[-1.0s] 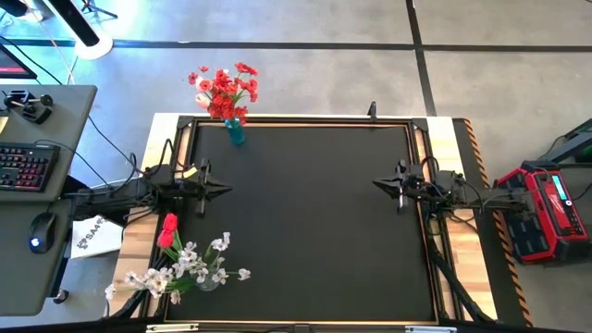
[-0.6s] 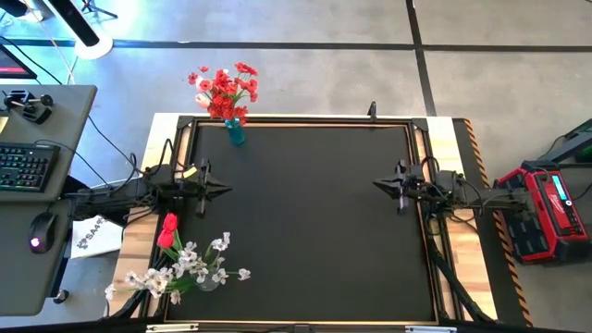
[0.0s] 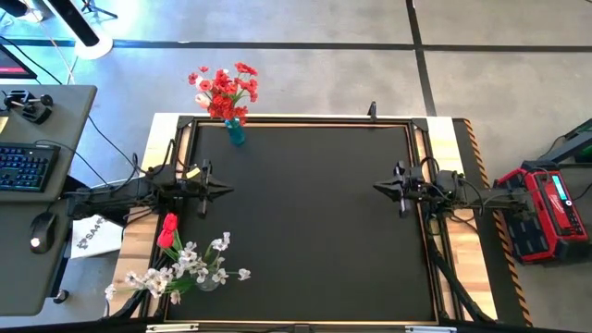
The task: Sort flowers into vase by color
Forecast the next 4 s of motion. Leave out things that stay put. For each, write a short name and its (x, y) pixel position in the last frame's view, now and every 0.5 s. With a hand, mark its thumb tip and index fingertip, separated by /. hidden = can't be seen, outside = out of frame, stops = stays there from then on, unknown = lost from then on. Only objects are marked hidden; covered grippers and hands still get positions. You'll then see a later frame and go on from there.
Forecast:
human hand: outside outside outside (17, 277)/(29, 265) (21, 239)/(45, 223) (22, 234)/(37, 218) stops

